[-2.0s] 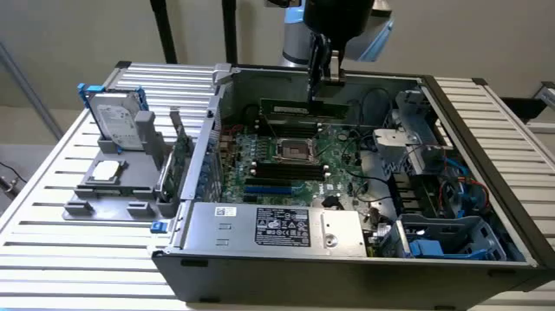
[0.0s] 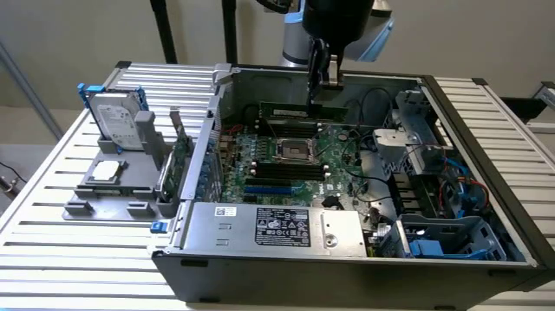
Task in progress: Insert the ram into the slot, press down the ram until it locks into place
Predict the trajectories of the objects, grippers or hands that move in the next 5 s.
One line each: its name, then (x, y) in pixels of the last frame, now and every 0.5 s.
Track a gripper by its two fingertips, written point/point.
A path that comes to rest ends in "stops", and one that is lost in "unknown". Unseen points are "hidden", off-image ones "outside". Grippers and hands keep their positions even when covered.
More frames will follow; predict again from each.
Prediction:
green RAM stick: (304, 112) (302, 117) (301, 121) (300, 125) (299, 128) (298, 131) (297, 134) (297, 137) (296, 141) (295, 144) (295, 147)
gripper: (316, 103)/(316, 104) (314, 107)/(314, 108) (312, 111)/(312, 112) (311, 115)/(311, 116) (310, 118)/(310, 119) (309, 121)/(309, 122) (307, 123)/(308, 124) (306, 125)/(307, 127) (305, 129)/(306, 130) (304, 132)/(305, 133) (304, 135)/(304, 136)

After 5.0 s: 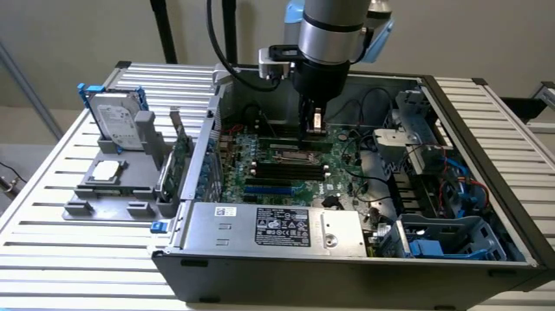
green RAM stick: (295, 147) (294, 150) (293, 153) (292, 156) (292, 159) (292, 162) (291, 164) stops
gripper: (304, 135)/(304, 136) (303, 138)/(303, 139) (301, 141)/(302, 142) (300, 144)/(300, 146) (299, 147)/(299, 148) (298, 149)/(299, 150) (298, 152)/(298, 153) stops

